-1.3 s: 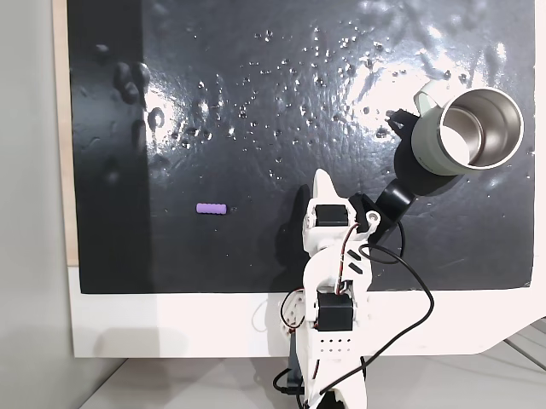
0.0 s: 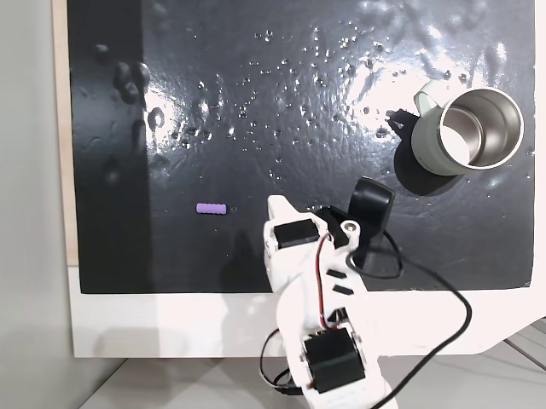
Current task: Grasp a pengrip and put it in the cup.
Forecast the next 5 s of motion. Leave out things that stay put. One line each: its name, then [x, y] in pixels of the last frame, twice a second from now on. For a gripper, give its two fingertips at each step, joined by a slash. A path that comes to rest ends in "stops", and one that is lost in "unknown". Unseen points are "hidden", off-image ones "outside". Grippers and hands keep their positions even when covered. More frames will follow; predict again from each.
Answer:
purple pen grip: [211, 209] [211, 209] hidden hidden hidden hidden hidden [232, 153] [356, 129] [473, 133] [502, 128]
gripper: [278, 200]/[278, 199] [229, 204]/[229, 173] [209, 212]/[215, 174] [216, 214]/[223, 179] [220, 217]/[224, 185] [216, 211]/[216, 209] [191, 201]/[191, 200] [216, 168]/[216, 167] [360, 126]/[361, 125] [476, 139]/[478, 138] [497, 135]/[511, 130]

